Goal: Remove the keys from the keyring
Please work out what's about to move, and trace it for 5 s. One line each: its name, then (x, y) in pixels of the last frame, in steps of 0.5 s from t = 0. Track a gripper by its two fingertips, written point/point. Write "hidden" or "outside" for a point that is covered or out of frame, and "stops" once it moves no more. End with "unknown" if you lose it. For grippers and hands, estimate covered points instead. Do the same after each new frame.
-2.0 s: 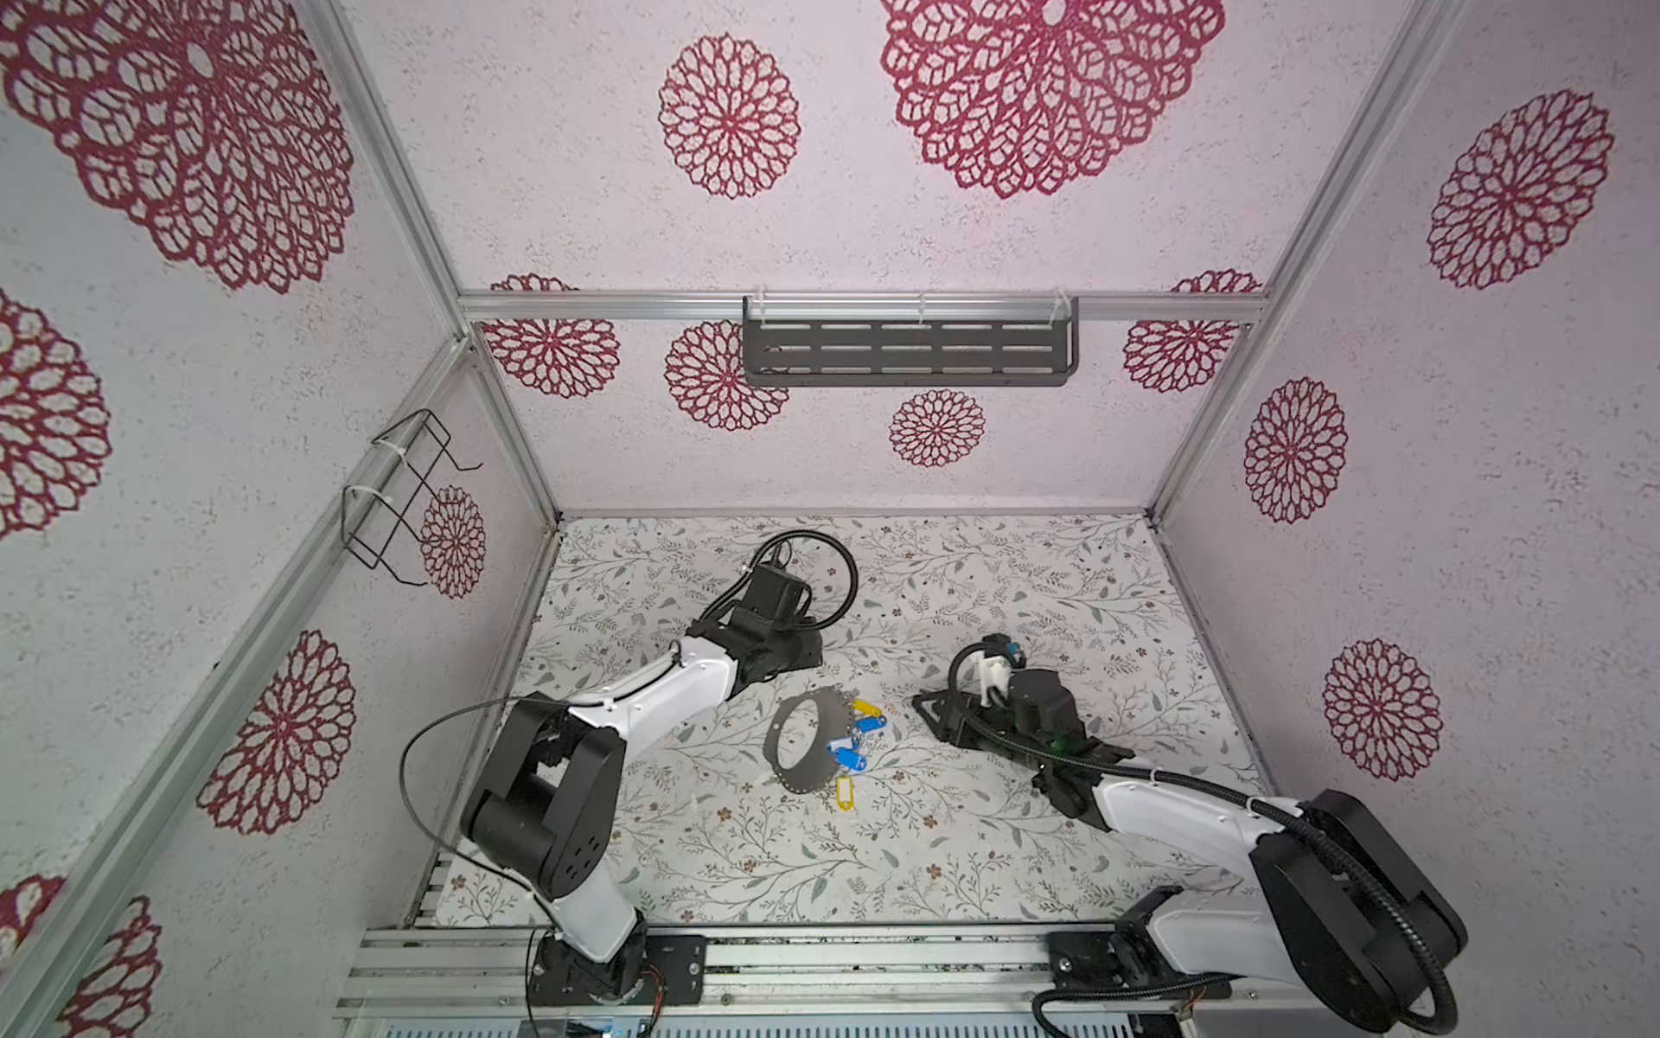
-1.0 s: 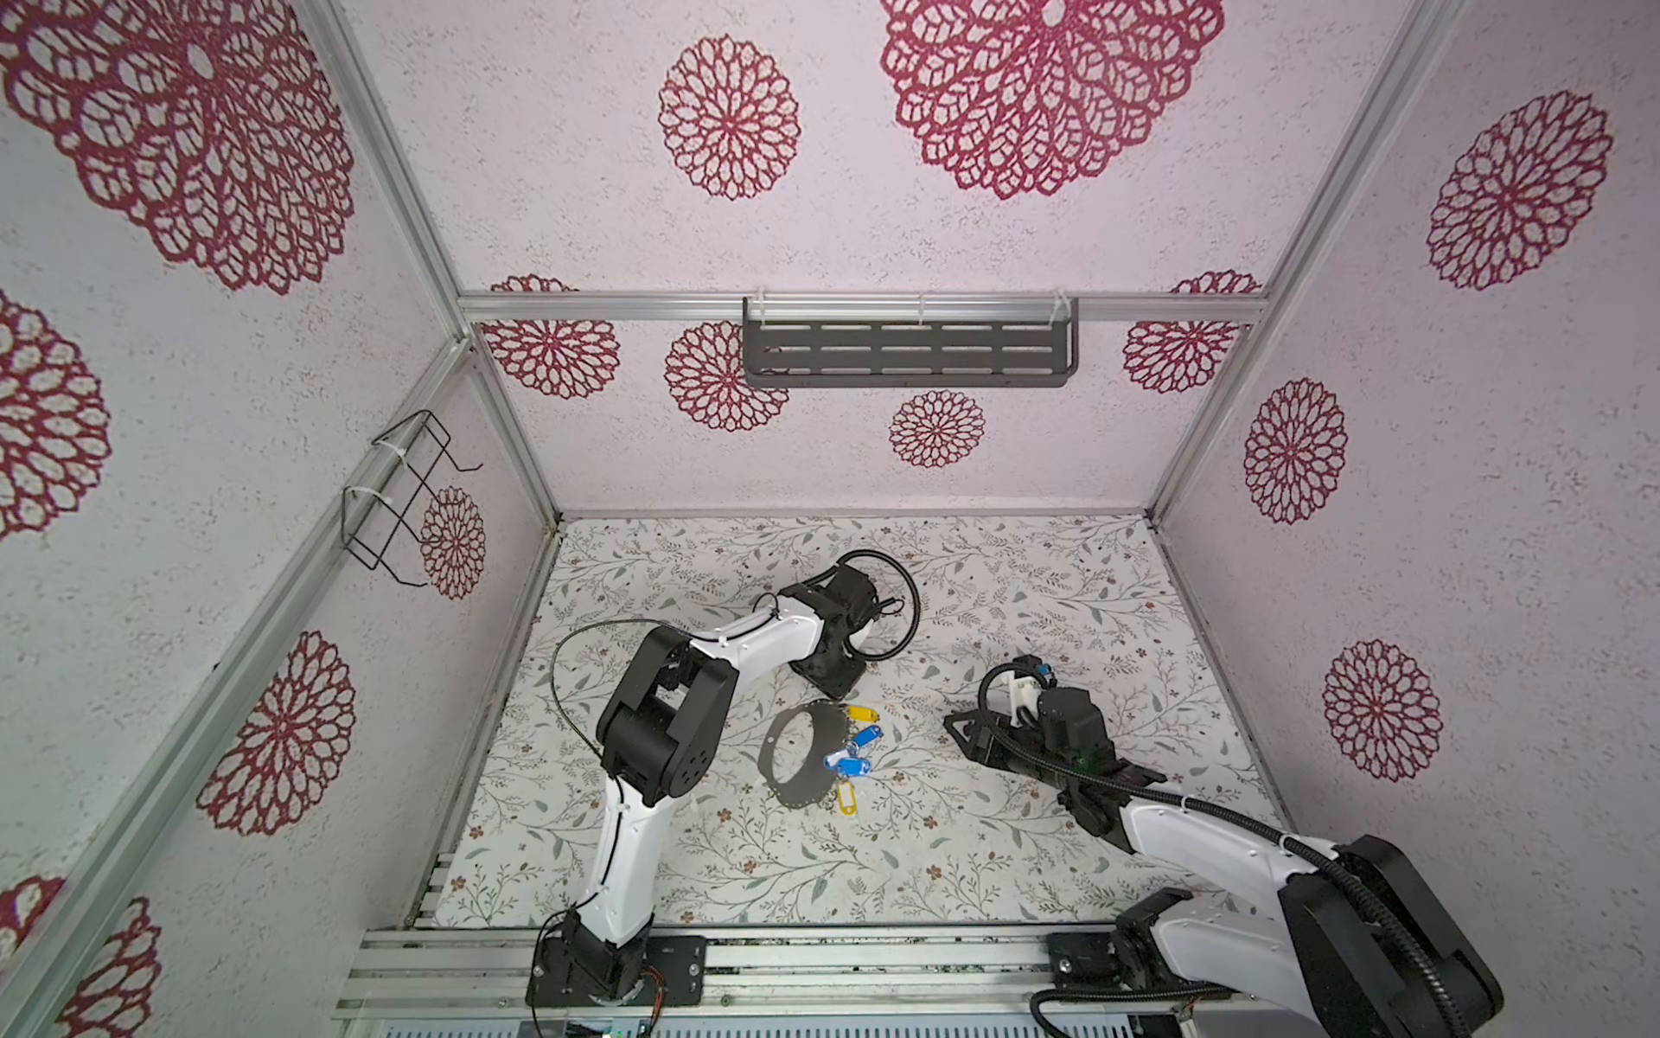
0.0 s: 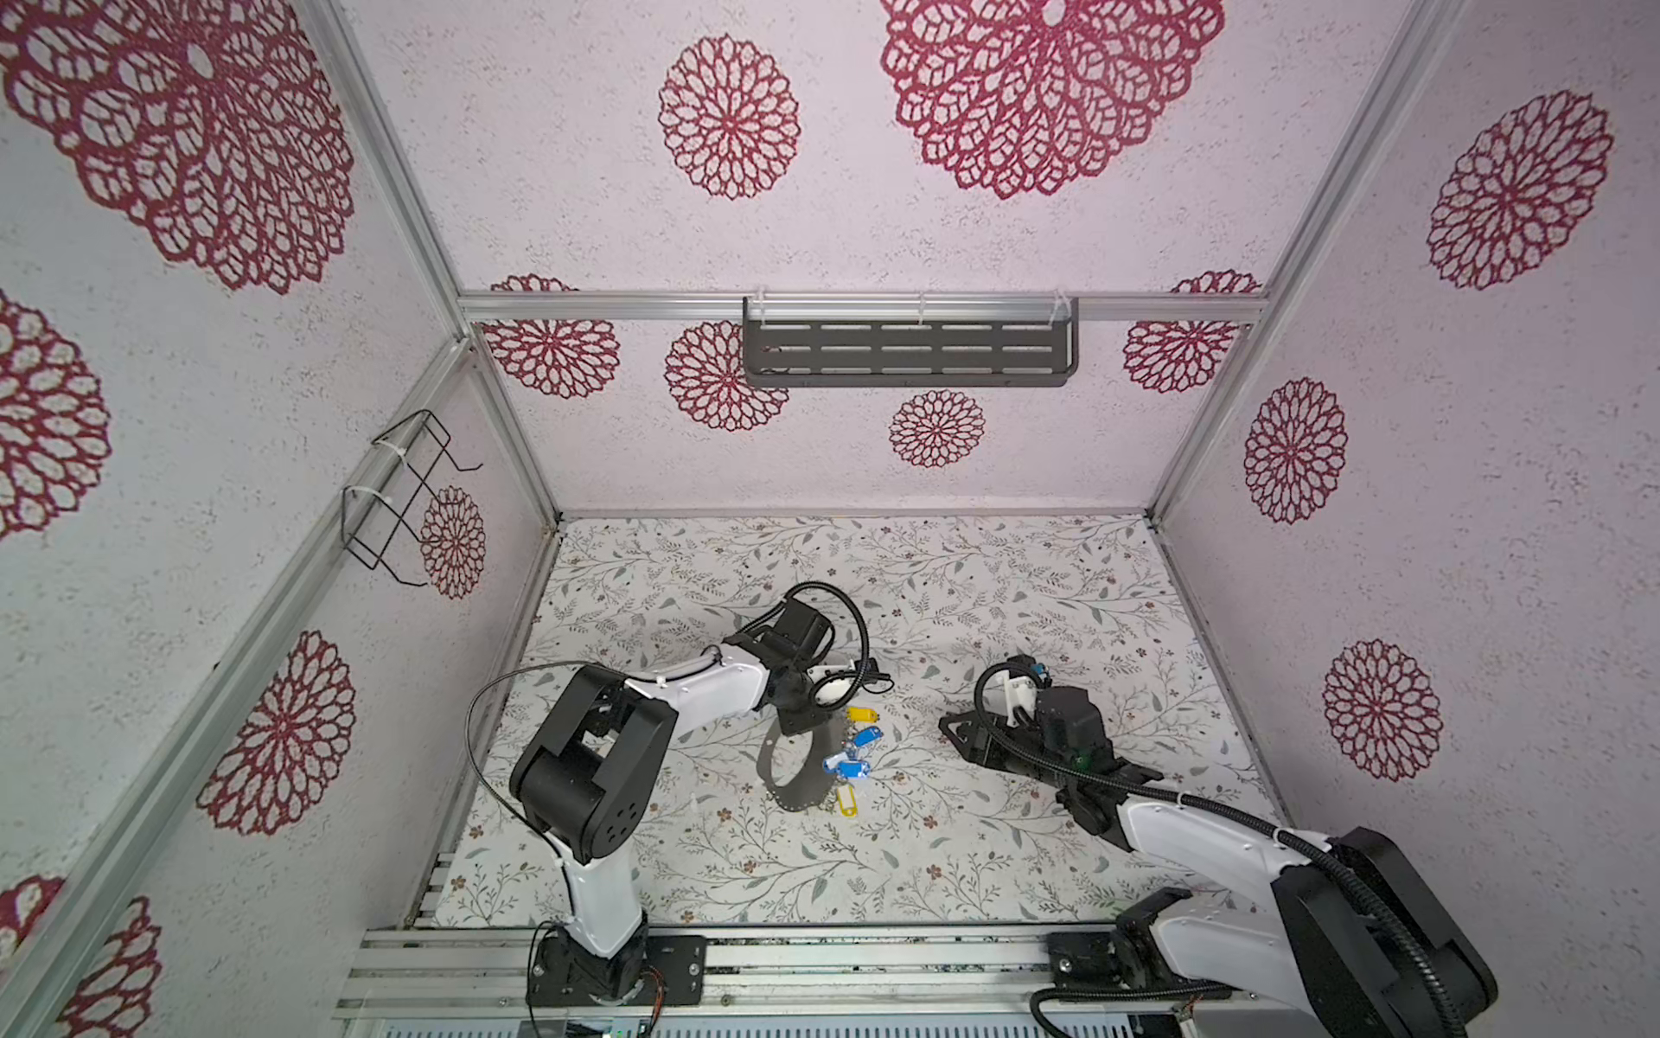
large metal keyring with blue and yellow tagged keys: (812, 755) (812, 755) (815, 744) (833, 668) (851, 653) (870, 639) (883, 618) (887, 610) (868, 616) (853, 599) (863, 588)
robot's left gripper: (817, 697)/(822, 719) (821, 691)/(823, 704) (826, 694)/(826, 694) (842, 610)/(842, 610) (883, 583)/(883, 583) (893, 585)/(893, 585) (902, 585)/(902, 585) (893, 549)/(893, 549) (874, 548)/(874, 548) (852, 552)/(852, 552) (848, 567)/(848, 567)
robot's right gripper: (941, 724)/(960, 729) (941, 724)/(960, 729) (940, 726)/(959, 730) (941, 706)/(961, 709) (952, 651)/(966, 651) (949, 643)/(962, 639) (946, 620)/(959, 616) (913, 640)/(933, 635) (910, 633)/(936, 629) (884, 637)/(913, 628) (872, 630)/(901, 617)

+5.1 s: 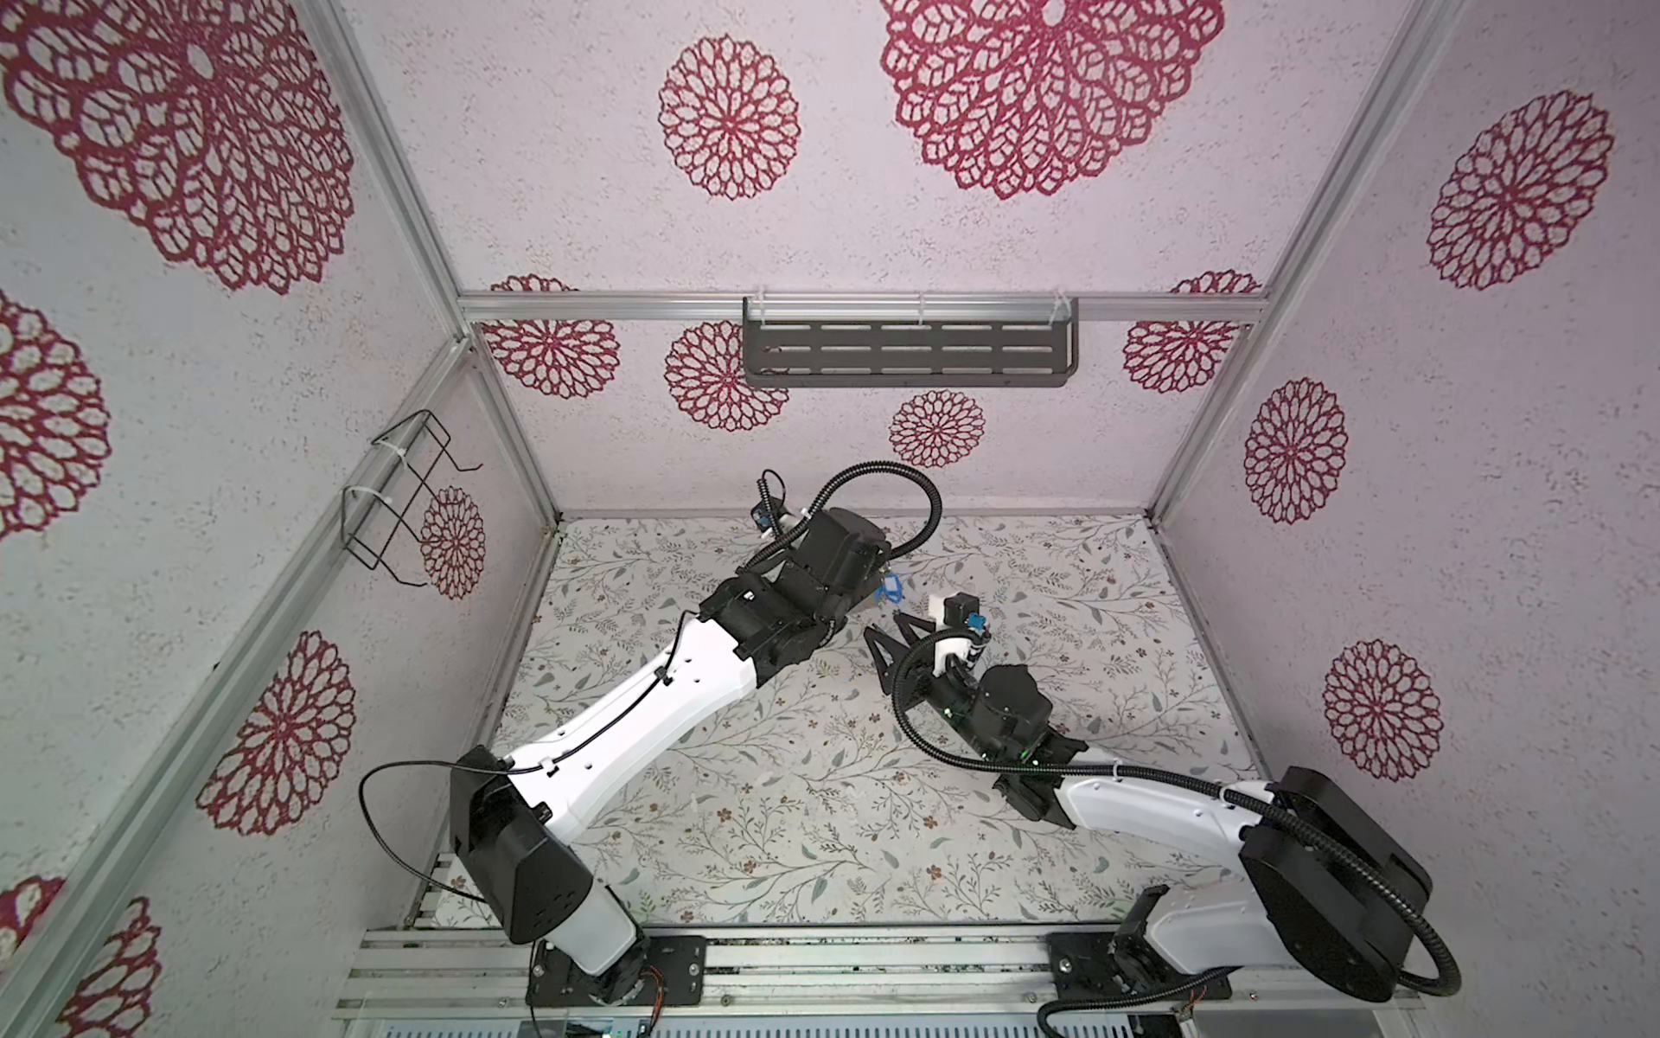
large metal keyring with blue and yellow tagged keys: (866, 586) (851, 618) (840, 615) (837, 615) (837, 615) (847, 613) (851, 605) hidden (846, 613) (849, 622) (845, 651)
robot's left gripper: (846, 564)/(846, 564) (843, 560)/(843, 560) (836, 557)/(836, 557) (834, 556)/(834, 556) (828, 559)/(828, 559) (833, 560)/(833, 560) (834, 560)/(834, 560) (826, 556)/(826, 556) (821, 560)/(821, 560) (821, 593)/(821, 593) (799, 638)/(827, 652)
robot's right gripper: (866, 631)/(896, 618) (856, 605)/(890, 592) (849, 590)/(885, 577) (861, 577)/(868, 575) (868, 599)/(889, 588) (847, 608)/(882, 590) (833, 585)/(869, 568) (840, 576)/(856, 569) (860, 582)/(862, 581) (876, 602)/(877, 601) (881, 642)/(882, 641)

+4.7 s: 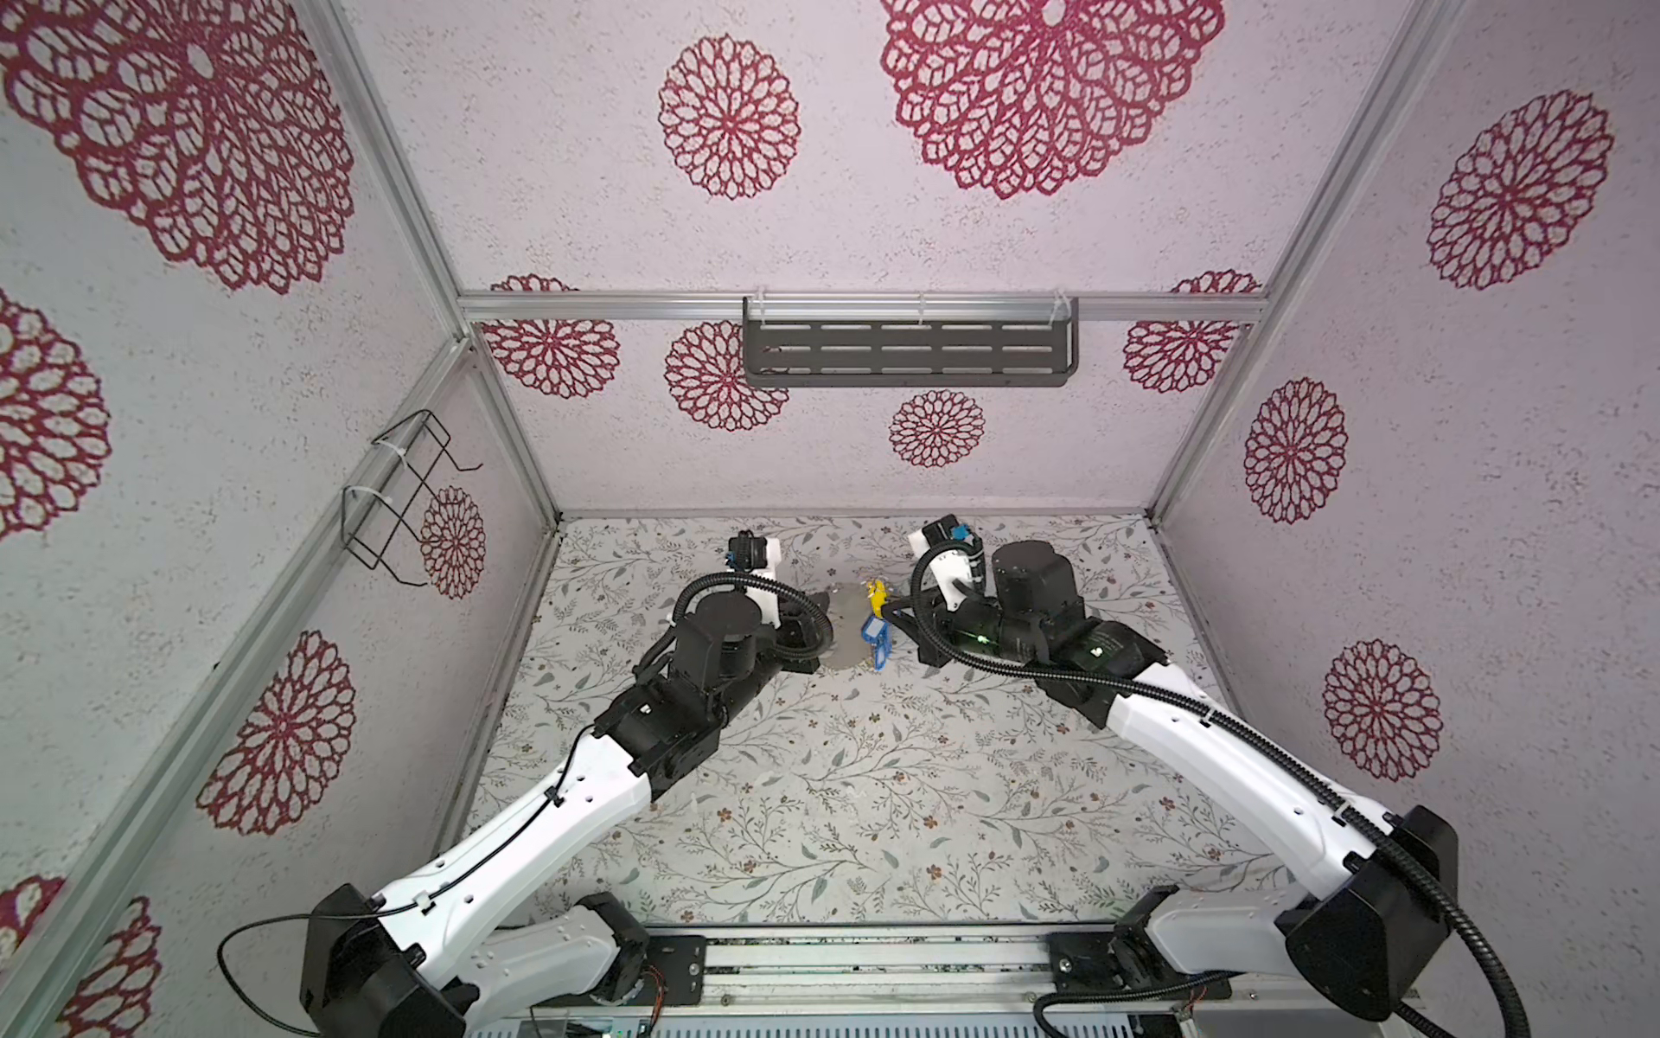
large metal keyring with blue and yellow tagged keys: (851, 625) (848, 668) (867, 694) (870, 702) (861, 690) (886, 697) (883, 689) (880, 698) (875, 714) (892, 722) (891, 707)
robot's left gripper: (806, 598)/(827, 599) (817, 657)/(842, 678) (869, 680)/(883, 703) (855, 613)/(869, 629) (864, 633)/(875, 653) (890, 653)/(896, 668) (887, 646)/(891, 658) (888, 644)/(893, 659) (891, 645)/(895, 659) (888, 640)/(897, 671) (896, 661)/(900, 679)
robot's right gripper: (884, 611)/(886, 610) (877, 657)/(878, 656) (890, 656)/(892, 656) (900, 689)/(901, 689) (929, 675)/(930, 675) (922, 672)/(923, 671) (920, 676)/(921, 675) (918, 683)/(919, 682) (915, 689)/(917, 688) stops

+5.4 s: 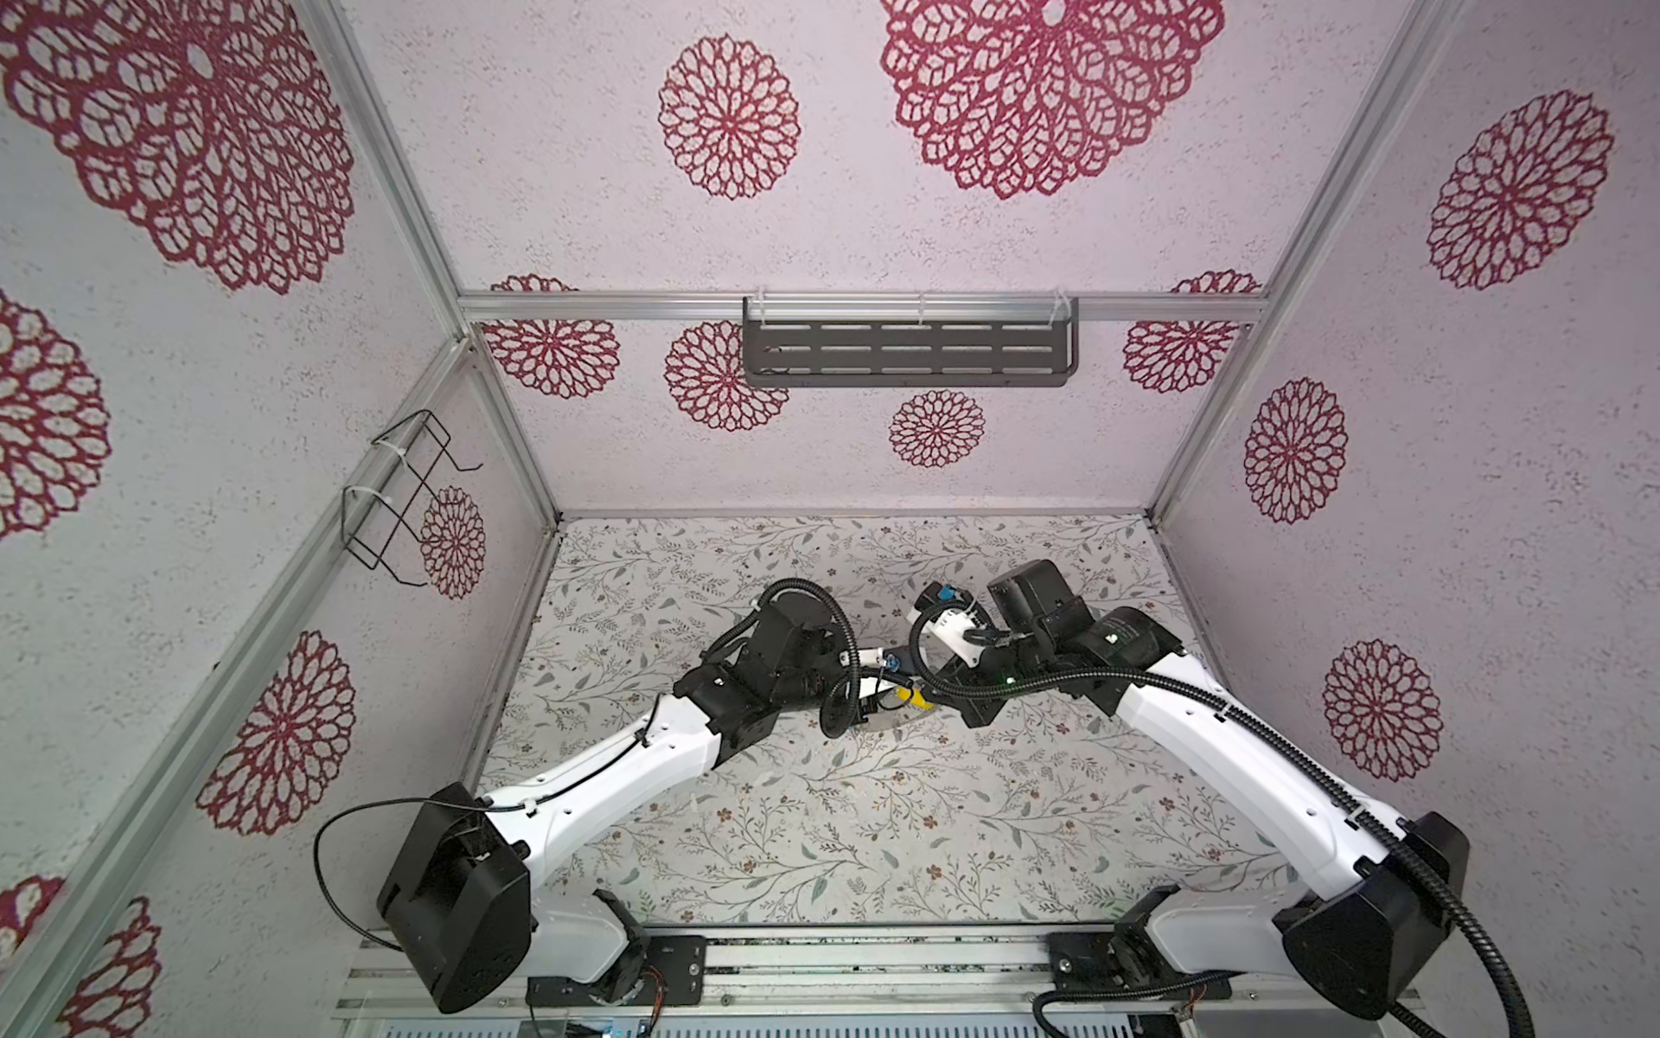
large metal keyring with blue and yellow tagged keys: (890, 693) (897, 734) (905, 727) (901, 734) (894, 729) (887, 701) (889, 672) stops
robot's left gripper: (901, 674)/(903, 684) (904, 667)/(909, 690) (913, 688)/(914, 694) (913, 689)/(913, 690) (902, 690)/(903, 691) (906, 651)/(907, 652) (900, 630)/(901, 631) (908, 652)/(908, 652) stops
robot's right gripper: (926, 694)/(927, 693) (926, 692)/(927, 691) (924, 686)/(925, 685) (925, 685)/(928, 681) (937, 677)/(951, 667) (931, 686)/(946, 680) (935, 664)/(950, 657) (934, 646)/(950, 630) (922, 651)/(934, 639) stops

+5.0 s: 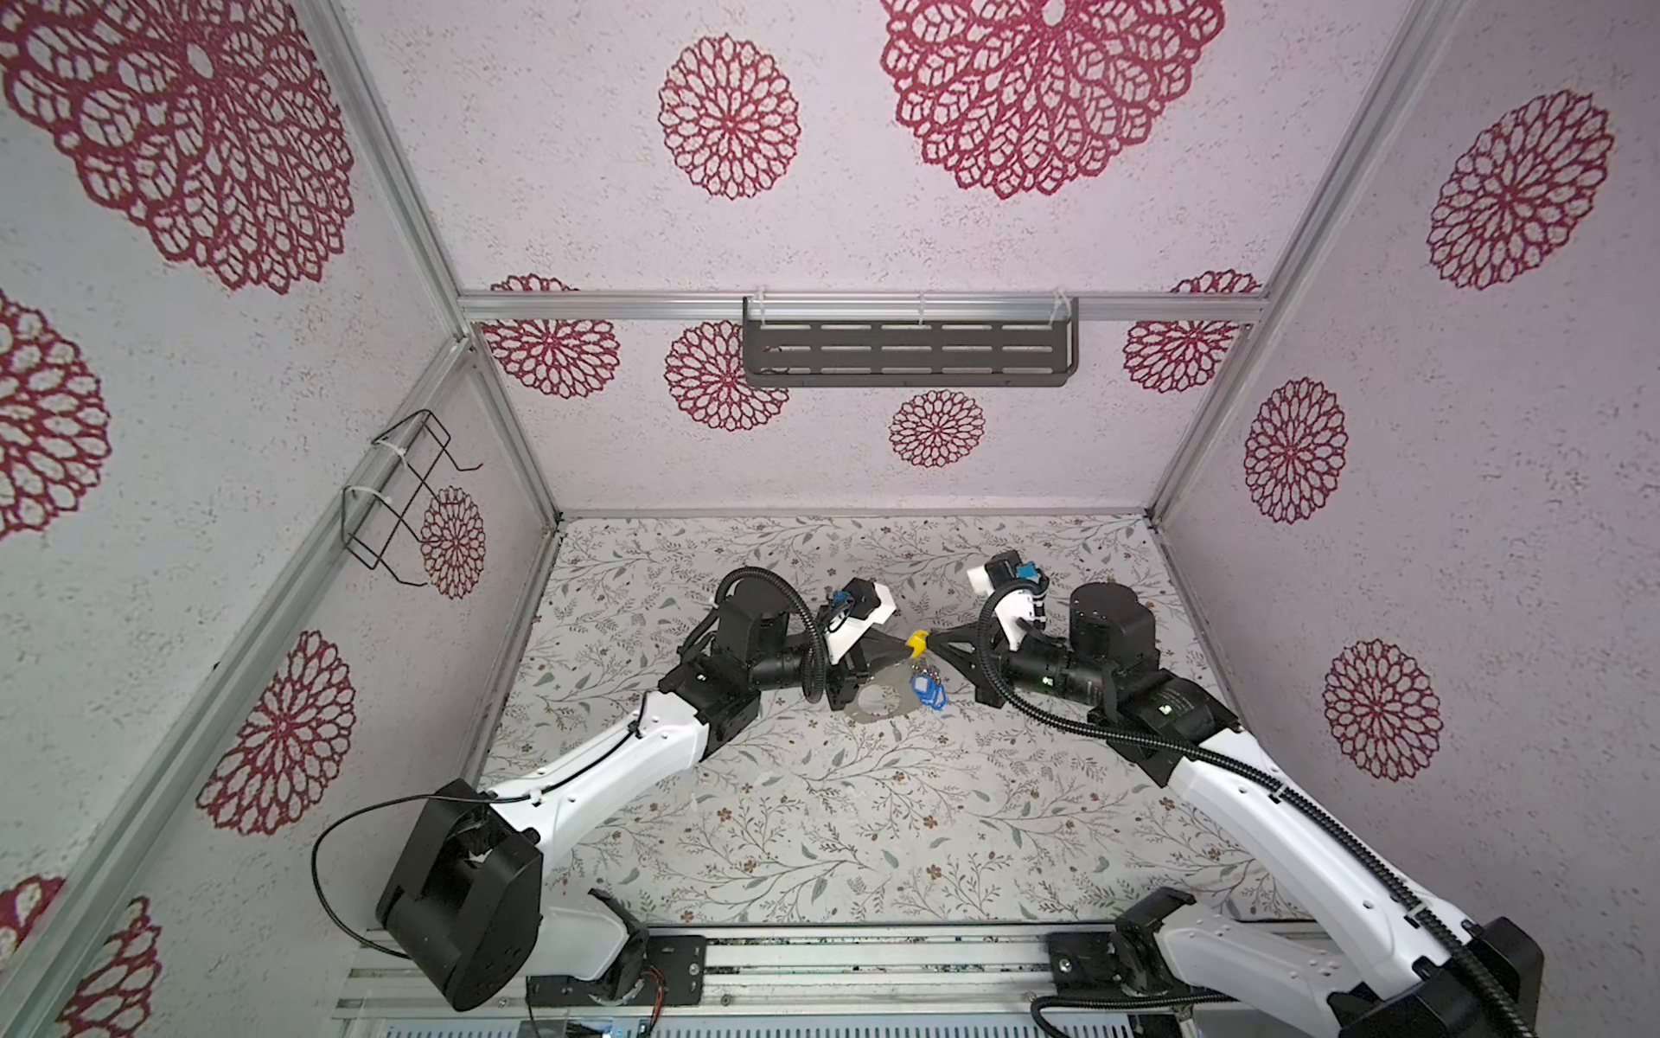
large metal keyring with blue and yellow tagged keys: (895, 682) (893, 706) (910, 709) (935, 726) (931, 729) (929, 728) (929, 725) (923, 711) (914, 690) stops
robot's left gripper: (911, 651)/(911, 652) (911, 663)/(911, 664) (981, 707)/(981, 707) (921, 696)/(960, 747) (778, 668)/(842, 676) (745, 703)/(808, 699) (746, 699)/(809, 694) (745, 696)/(808, 691) (758, 691)/(821, 692) (830, 655)/(850, 668) (882, 630)/(905, 661)
robot's right gripper: (926, 642)/(927, 642) (941, 646)/(953, 638) (1025, 651)/(1044, 651) (1034, 693)/(1055, 697) (949, 742)/(974, 737) (934, 751)/(961, 737) (945, 742)/(965, 731) (953, 729)/(954, 729) (956, 684)/(956, 684) (936, 599)/(937, 599) (910, 604)/(911, 604)

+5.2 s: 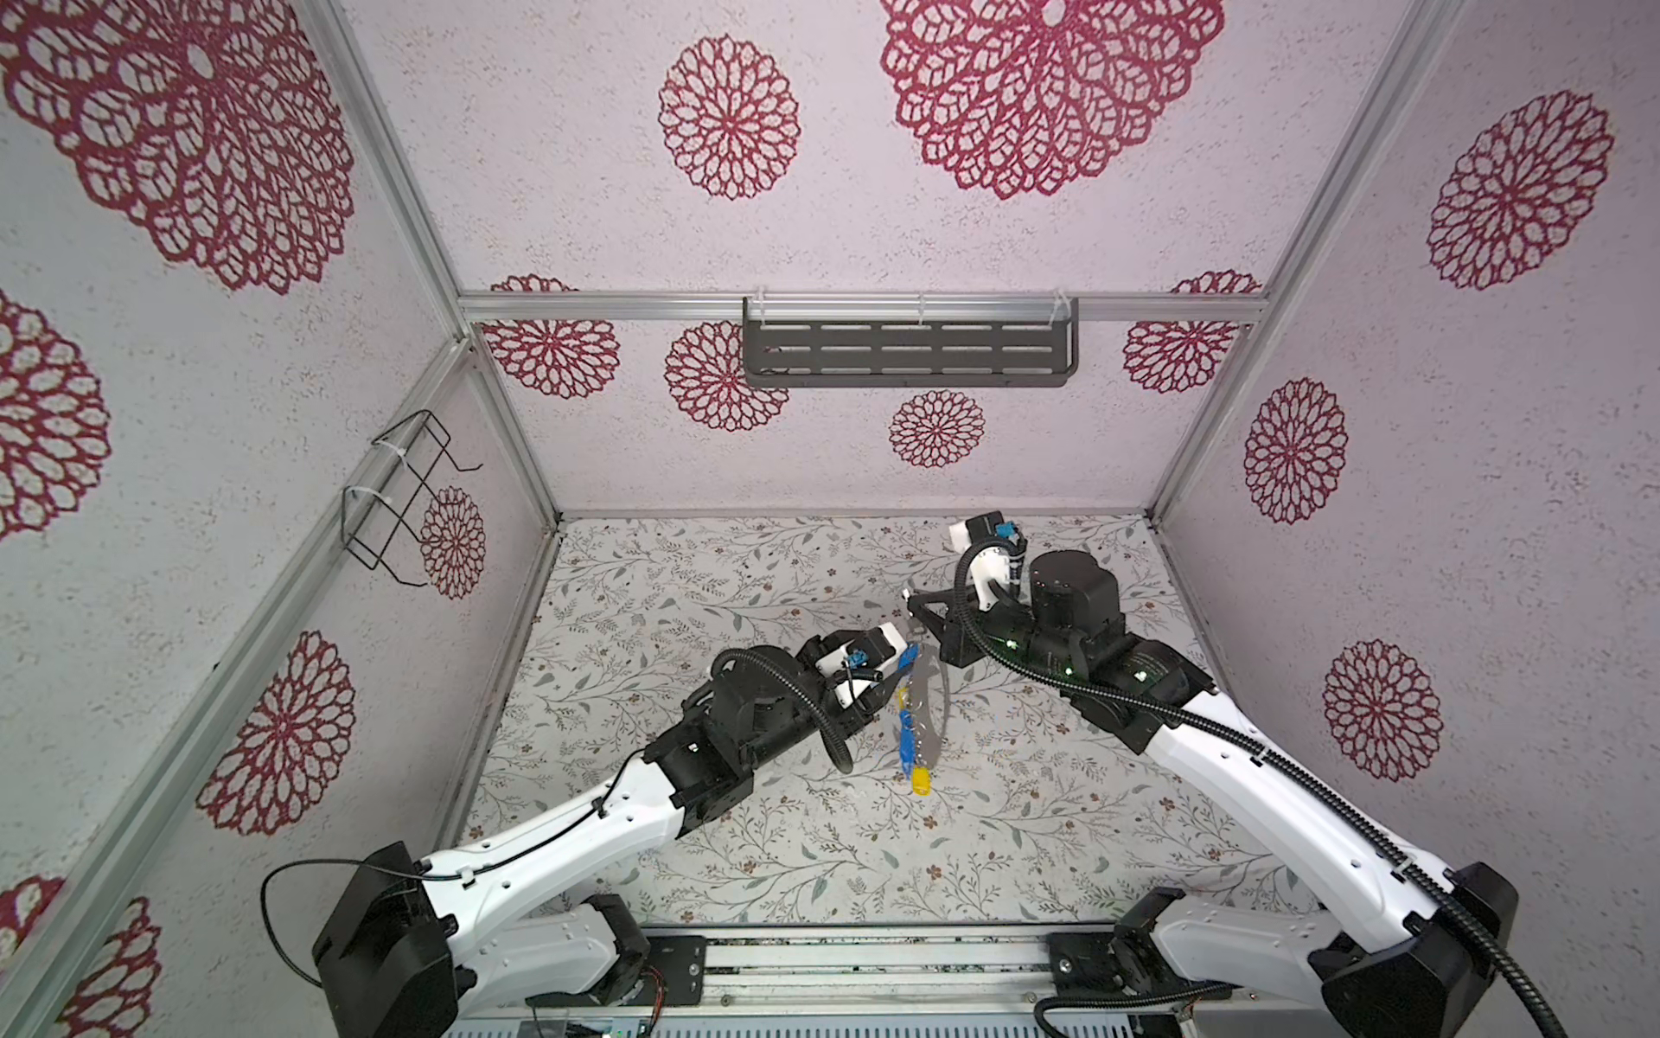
large metal keyring with blue and yellow tagged keys: (921, 698) (925, 699) (912, 693) (899, 687) (898, 689) (883, 688) (876, 687) (884, 694) (875, 675) (880, 657) (897, 654)
robot's left gripper: (887, 633)/(908, 663) (904, 634)/(915, 651) (904, 645)/(905, 646) (888, 647)/(888, 648) (881, 631)/(882, 633) (871, 631)/(872, 632) (880, 653)/(880, 654) (880, 658)/(880, 659) (875, 662)/(875, 664) (849, 603)/(873, 648) (870, 646)/(888, 673)
robot's right gripper: (911, 602)/(911, 602) (916, 598)/(917, 598) (923, 602)/(924, 601) (915, 612)/(916, 612) (923, 618)/(943, 610) (914, 631)/(924, 623) (889, 647)/(897, 636) (876, 656)/(882, 648) (876, 652)/(878, 651) (888, 641)/(888, 640) (911, 618)/(912, 618)

